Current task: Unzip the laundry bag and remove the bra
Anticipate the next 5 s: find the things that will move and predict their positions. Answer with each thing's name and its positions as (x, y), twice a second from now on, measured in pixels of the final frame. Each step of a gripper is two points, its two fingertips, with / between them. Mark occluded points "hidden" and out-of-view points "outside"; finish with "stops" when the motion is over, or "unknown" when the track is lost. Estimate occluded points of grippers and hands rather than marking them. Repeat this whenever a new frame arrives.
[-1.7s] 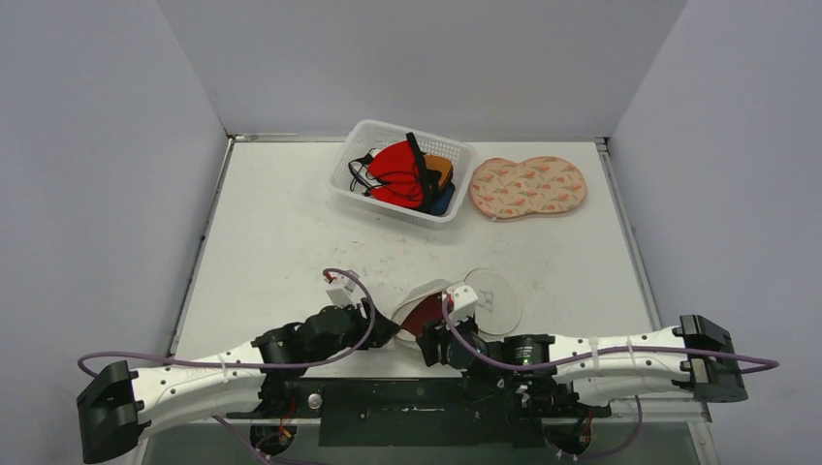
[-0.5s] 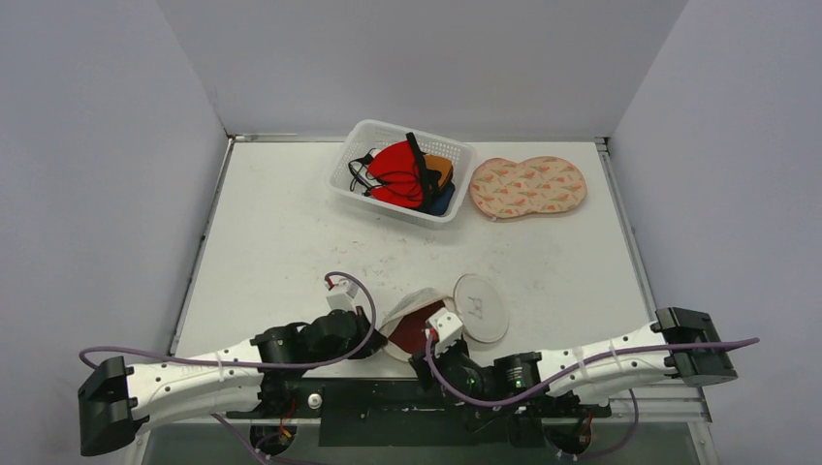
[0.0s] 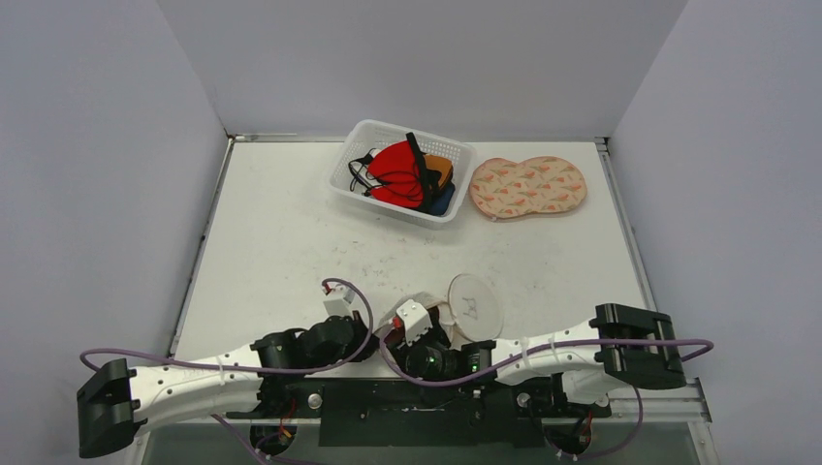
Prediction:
dark red bra: (414, 328) (407, 322) (407, 320) (406, 326) (408, 320) (408, 316) (410, 314) (417, 318) (427, 312) (427, 314) (411, 323)
robot's left gripper: (378, 341)/(380, 341) (376, 342)/(378, 342) (377, 342)/(379, 341) (376, 343)/(378, 343) (377, 343)/(379, 343) (377, 343)/(379, 343) (381, 341)/(383, 340) (393, 333)/(394, 333) (400, 331)/(401, 330) (387, 342)/(389, 341) (386, 341)/(388, 341)
robot's right gripper: (398, 350)/(419, 332) (385, 346)/(410, 327) (399, 333)/(408, 328) (406, 337)/(419, 329) (383, 347)/(409, 328) (384, 337)/(405, 324) (392, 331)/(397, 329) (407, 329)/(411, 326) (417, 325)/(421, 323) (429, 320)/(439, 317) (409, 334)/(432, 319)

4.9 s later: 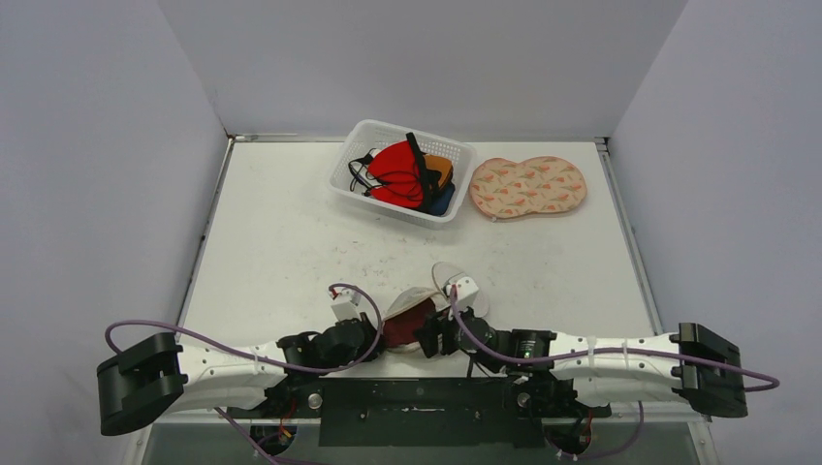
white mesh laundry bag: (435, 316) (434, 313) (438, 310) (439, 304) (440, 312) (440, 319) (442, 323) (453, 318) (458, 314) stops
dark red bra: (411, 322) (408, 323) (410, 318) (416, 309) (420, 313) (427, 311) stops
robot's left gripper: (386, 341)/(388, 341) (385, 341)/(386, 341) (389, 340)/(391, 340) (391, 339)/(393, 339) (388, 336)/(389, 335) (394, 323)/(396, 323) (399, 333)/(401, 333) (405, 338)/(407, 338) stops
robot's right gripper: (414, 331)/(437, 318) (395, 345)/(421, 323) (386, 342)/(412, 320) (399, 318)/(405, 315) (416, 308)/(421, 306) (424, 310)/(428, 306) (443, 312)/(448, 310) (423, 328)/(446, 313) (409, 335)/(437, 313) (409, 329)/(438, 309) (422, 317)/(435, 311)

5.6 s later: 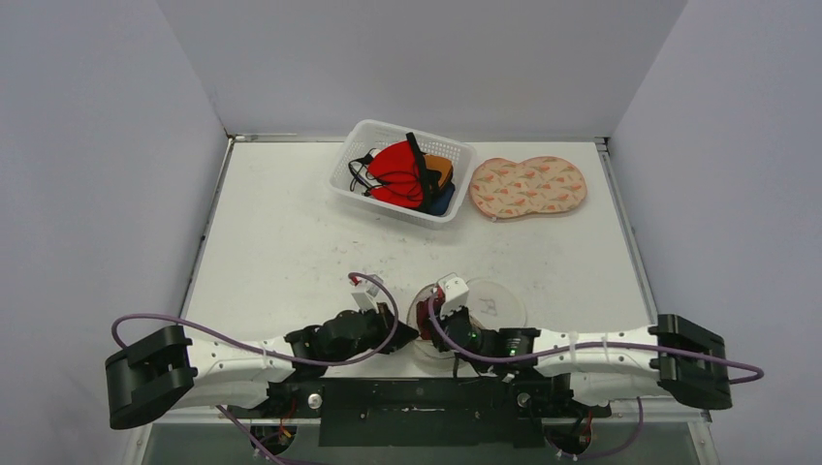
dark red bra: (434, 317) (443, 310) (446, 304) (444, 299) (442, 293) (437, 285) (448, 272) (451, 286) (463, 286) (454, 283) (446, 279)
robot's left gripper: (415, 331)/(416, 331) (428, 323)/(430, 323) (427, 322)/(429, 322) (412, 321)/(413, 321) (413, 312)/(415, 312) (401, 302)/(404, 302) (365, 299)/(396, 292) (411, 267)/(436, 254) (428, 291)/(451, 277) (447, 283)/(450, 281) (440, 276)/(442, 274)
robot's right gripper: (427, 320)/(432, 317) (433, 319)/(438, 315) (440, 312)/(445, 308) (444, 305)/(448, 301) (432, 287)/(437, 282) (432, 272)/(437, 267) (442, 270)/(448, 265) (435, 293)/(440, 288) (440, 293)/(446, 287) (439, 298)/(444, 292) (408, 328)/(439, 285)

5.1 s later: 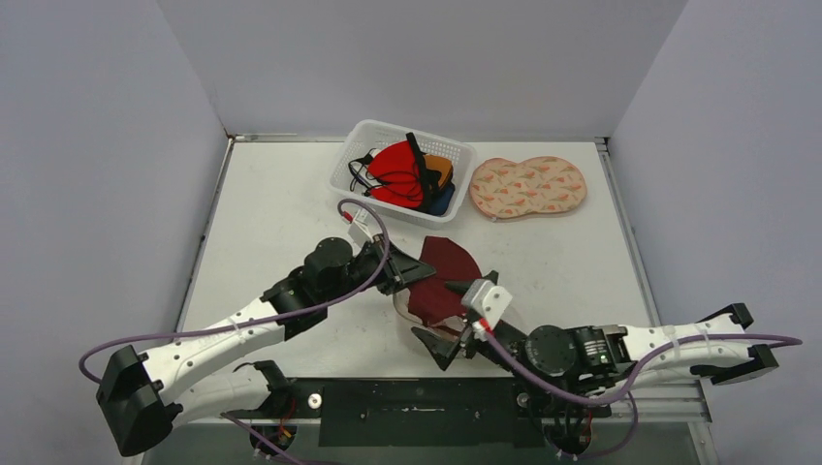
dark red bra: (444, 279) (424, 236) (405, 178) (386, 120) (390, 105) (417, 132) (419, 164) stops
robot's left gripper: (433, 270)/(434, 268) (389, 223)/(391, 222) (341, 135)/(343, 134) (334, 85)/(336, 84) (375, 102)/(377, 101) (400, 120)/(403, 119) (412, 155)/(414, 154) (405, 166)/(420, 163) (375, 154)/(401, 150) (420, 154)/(424, 153) (409, 171)/(410, 171)
robot's right gripper: (412, 327)/(443, 283) (463, 298)/(486, 265) (466, 303)/(493, 278) (459, 312)/(486, 291) (448, 320)/(480, 302) (453, 319)/(486, 303) (463, 318)/(495, 304) (464, 318)/(497, 304) stops

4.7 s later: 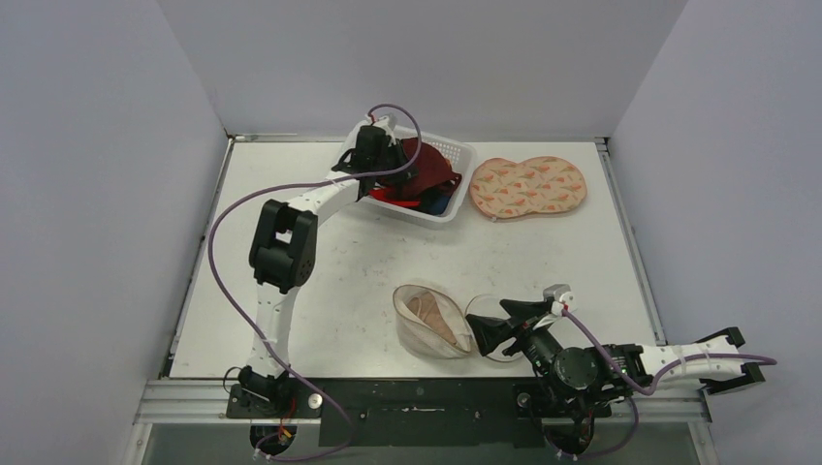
white mesh laundry bag: (457, 322) (457, 322) (456, 322) (455, 322) (456, 320) (452, 319) (445, 319) (433, 322) stops
robot's left gripper: (414, 172)/(416, 171) (405, 174)/(411, 172) (400, 202)/(429, 203) (378, 316)/(406, 315) (390, 315)/(409, 311) (395, 316)/(401, 314) (393, 313)/(394, 313) (386, 320)/(387, 320) (385, 319)/(386, 318) (391, 320)/(393, 320) (392, 321)/(394, 321)
robot's right gripper: (466, 315)/(500, 300) (471, 309)/(505, 297) (458, 304)/(500, 287) (431, 325)/(462, 306) (416, 346)/(429, 334) (404, 358)/(416, 343) (432, 304)/(465, 290) (430, 312)/(449, 302) (435, 283)/(439, 281) (432, 294)/(457, 281) (429, 312)/(462, 302)

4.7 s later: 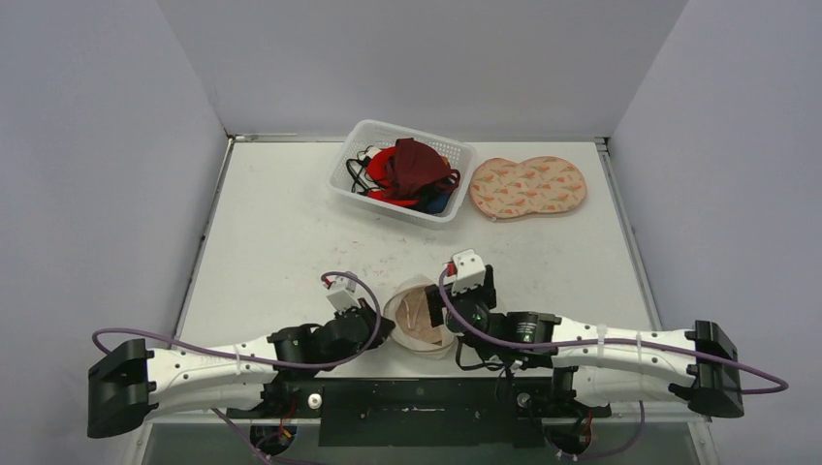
white mesh laundry bag: (428, 317) (430, 316) (443, 316) (443, 319) (439, 316) (435, 299) (446, 315) (441, 316) (451, 312) (454, 321) (453, 325)
beige bra: (420, 316) (420, 315) (420, 316) (420, 317) (421, 315) (427, 299) (429, 321) (426, 320) (423, 320) (426, 323) (425, 327)
robot's left gripper: (391, 322)/(393, 322) (392, 321)/(393, 320) (364, 312)/(393, 307) (376, 299)/(405, 306) (384, 315)/(389, 316) (390, 277)/(393, 278) (384, 310)/(387, 310) (390, 309)/(392, 309) (393, 312)/(397, 312) (387, 324)/(407, 324) (399, 345)/(410, 345)
robot's right gripper: (431, 295)/(466, 282) (433, 318)/(461, 310) (454, 314)/(458, 312) (454, 313)/(459, 311) (456, 310)/(461, 308) (456, 282)/(462, 281) (464, 306)/(470, 304) (443, 307)/(461, 299) (425, 343)/(434, 335) (421, 367)/(428, 358) (414, 358)/(424, 348)

